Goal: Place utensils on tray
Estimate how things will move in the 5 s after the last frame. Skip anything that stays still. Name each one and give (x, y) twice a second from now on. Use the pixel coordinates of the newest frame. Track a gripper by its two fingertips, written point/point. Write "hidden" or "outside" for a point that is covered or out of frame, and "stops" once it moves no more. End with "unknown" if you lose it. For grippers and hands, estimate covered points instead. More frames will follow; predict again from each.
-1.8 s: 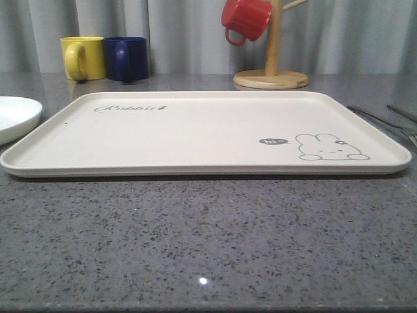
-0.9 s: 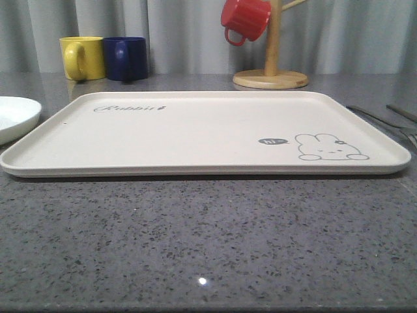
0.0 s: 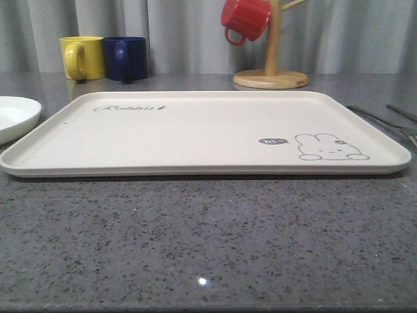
white plate: (16, 119) (16, 119) (16, 119) (16, 119) (16, 119) (13, 67) (53, 29) (125, 72) (132, 108) (136, 125) (137, 127)
robot's left gripper: outside outside outside outside outside outside outside (43, 26)/(44, 25) (55, 71)/(56, 70) (46, 74)/(63, 66) outside

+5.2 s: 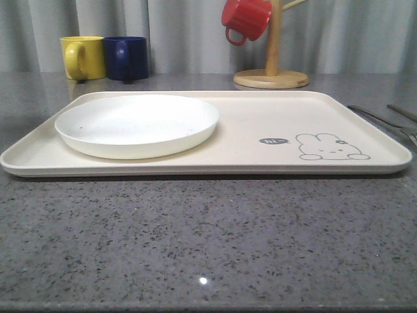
metal fork: (393, 125) (393, 125) (393, 125) (393, 125) (393, 125) (393, 125) (393, 125) (393, 125) (393, 125) (393, 125) (388, 81)
robot's right gripper: outside outside outside outside outside outside outside (399, 70)/outside (377, 104)/(413, 104) (377, 120)/(395, 120) (390, 78)/(394, 79)

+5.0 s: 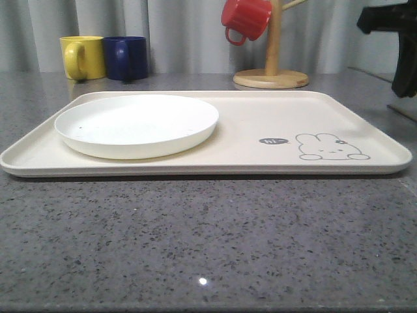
metal fork: (388, 81) (322, 78) (302, 100) (282, 121) (270, 134) stops
pair of metal chopsticks: (404, 113) (404, 113) (404, 113) (404, 113) (404, 113) (404, 113) (403, 105) (402, 90) (379, 95) (343, 112) (306, 130)
robot's right gripper: (390, 78)/(394, 79) (298, 66)/(302, 67) (257, 118)/(261, 119) (243, 110)/(272, 116) (397, 57)/outside outside outside outside (355, 72)/(364, 73) (304, 86)/(313, 88) (283, 114)/(291, 116)

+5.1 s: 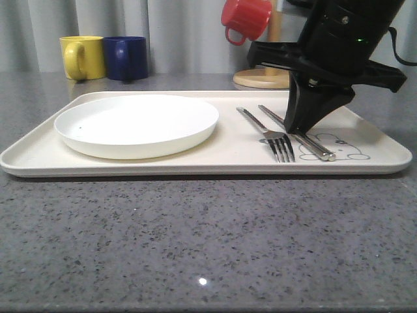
metal spoon: hidden hidden hidden hidden hidden hidden hidden (343, 108) (331, 129) stops
robot's right gripper: (282, 115)/(291, 117) (291, 77)/(313, 82) outside outside outside outside (360, 51)/(364, 52) (309, 98)/(313, 98) (301, 104)/(317, 105) (339, 38)/(358, 39) outside

